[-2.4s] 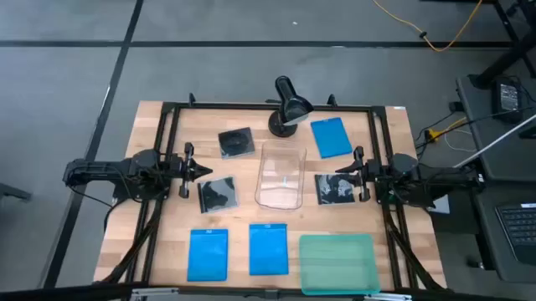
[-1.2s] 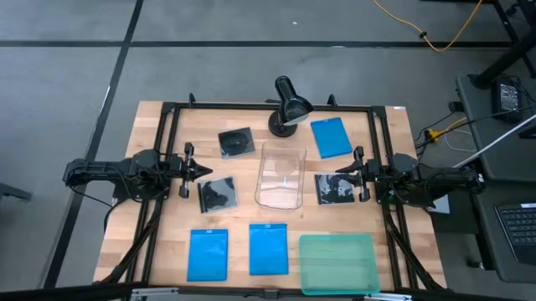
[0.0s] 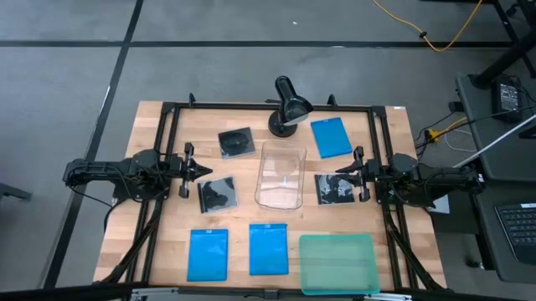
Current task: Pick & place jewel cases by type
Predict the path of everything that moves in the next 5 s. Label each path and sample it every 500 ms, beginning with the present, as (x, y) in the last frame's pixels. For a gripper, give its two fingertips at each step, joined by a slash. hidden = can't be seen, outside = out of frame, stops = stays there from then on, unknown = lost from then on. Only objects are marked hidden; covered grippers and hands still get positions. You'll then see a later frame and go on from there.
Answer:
robot's left gripper: (213, 172)/(213, 172) (213, 172)/(213, 172) (213, 172)/(213, 172) (213, 165)/(213, 165) (207, 147)/(207, 147) (198, 143)/(198, 143) (198, 157)/(198, 157) (196, 181)/(196, 181) (204, 182)/(204, 182) (219, 181)/(219, 181) (229, 177)/(229, 177)
robot's right gripper: (336, 175)/(335, 171) (336, 175)/(335, 171) (336, 174)/(336, 171) (337, 176)/(336, 172) (341, 164)/(340, 160) (327, 158)/(327, 154) (262, 158)/(262, 154) (257, 182)/(256, 179) (270, 180)/(270, 177) (285, 165)/(286, 161) (313, 155)/(314, 152)

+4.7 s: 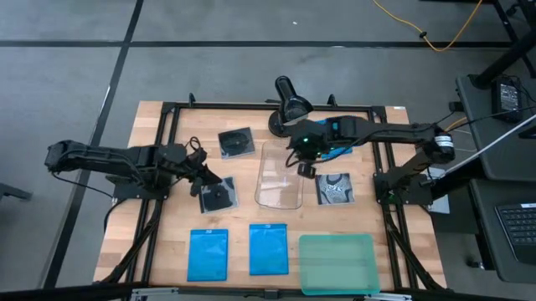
black desk lamp: (289, 109) (289, 109) (286, 108) (272, 107) stops
clear plastic bin: (281, 176) (281, 176) (281, 176) (281, 176) (281, 176) (281, 176) (281, 176) (281, 176) (281, 177) (284, 185) (291, 197)
black CD jewel case: (334, 189) (334, 189) (334, 189) (334, 189) (334, 189) (334, 189) (334, 189) (334, 189) (334, 189) (336, 189) (345, 189)
robot's left gripper: (223, 182)/(223, 182) (236, 170)/(236, 170) (236, 153)/(236, 153) (233, 152)/(233, 152) (230, 148)/(230, 148) (218, 145)/(218, 145) (209, 163)/(209, 163) (199, 182)/(199, 182) (188, 186)/(193, 191) (185, 193)/(192, 199) (185, 197)/(192, 202)
robot's right gripper: (297, 157)/(298, 154) (318, 156)/(319, 153) (290, 144)/(291, 141) (262, 128)/(262, 125) (238, 136)/(238, 132) (226, 142)/(226, 138) (232, 159)/(232, 156) (235, 183)/(234, 180) (238, 190)/(236, 187) (242, 190)/(241, 187) (254, 190)/(253, 187)

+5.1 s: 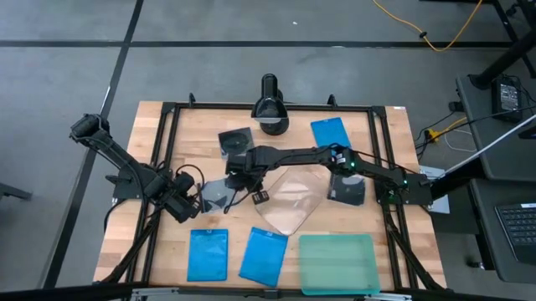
clear plastic bin: (292, 199) (290, 199) (288, 199) (288, 199) (289, 197) (289, 191) (293, 168) (297, 147) stops
robot's left gripper: (185, 197)/(192, 202) (186, 196)/(194, 202) (187, 197)/(194, 202) (189, 195)/(196, 201) (189, 196)/(195, 203) (191, 194)/(197, 199) (191, 194)/(198, 199) (192, 193)/(199, 198) (191, 197)/(199, 201) (192, 204)/(200, 207) (200, 199)/(207, 201)
robot's right gripper: (249, 189)/(248, 186) (244, 186)/(243, 182) (240, 186)/(238, 183) (281, 223)/(281, 223) (273, 239)/(272, 239) (276, 239)/(276, 238) (272, 210)/(272, 209) (254, 202)/(254, 202) (247, 190)/(247, 189) (248, 190)/(248, 190) (249, 185)/(248, 185)

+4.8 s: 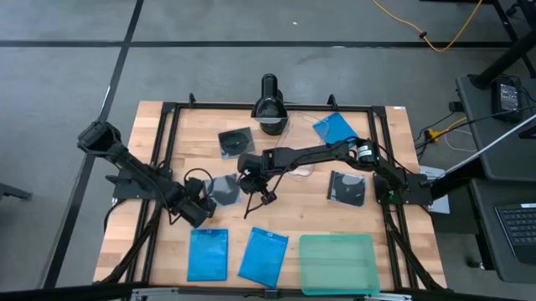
black CD jewel case: (222, 191) (223, 189) (224, 189) (224, 189) (225, 189) (226, 189) (228, 189) (229, 189) (230, 187) (233, 181) (236, 179)
robot's left gripper: (199, 202)/(206, 204) (201, 197)/(208, 199) (211, 188)/(218, 190) (204, 185)/(210, 187) (209, 190)/(215, 191) (211, 190)/(217, 191) (214, 190)/(220, 191) (216, 188)/(222, 189) (216, 185)/(222, 187) (224, 176)/(230, 177) (230, 173)/(236, 175)

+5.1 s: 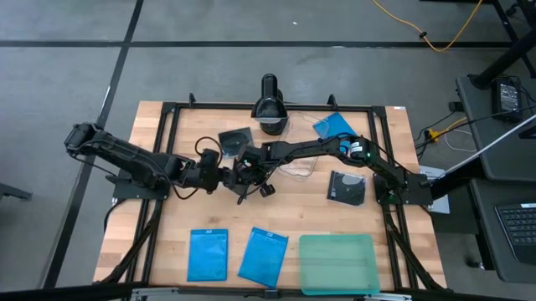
black CD jewel case: (236, 178) (237, 177) (237, 177) (239, 177) (239, 178) (239, 178) (236, 183) (232, 188) (224, 191) stops
robot's left gripper: (232, 173)/(237, 174) (230, 171)/(236, 173) (229, 171)/(236, 173) (236, 173)/(242, 175) (239, 172)/(246, 175) (238, 174)/(245, 177) (226, 175)/(234, 178) (220, 187)/(228, 189) (211, 197)/(219, 199) (204, 201)/(211, 202) (198, 199)/(202, 200)

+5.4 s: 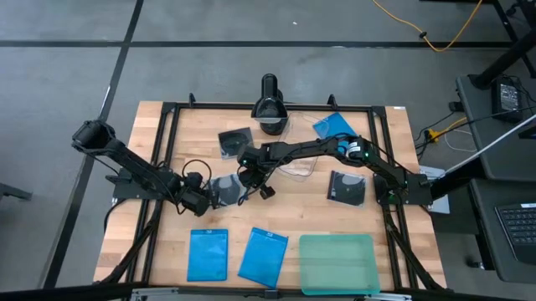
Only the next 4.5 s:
black CD jewel case: (226, 190) (227, 189) (229, 189) (231, 189) (233, 188) (234, 185) (238, 181) (240, 178) stops
robot's left gripper: (207, 198)/(211, 198) (208, 197)/(212, 197) (207, 194)/(211, 195) (211, 194)/(215, 194) (214, 193)/(218, 193) (215, 188)/(219, 188) (221, 180)/(224, 180) (226, 178)/(232, 179) (229, 177)/(235, 177) (231, 175)/(237, 175)

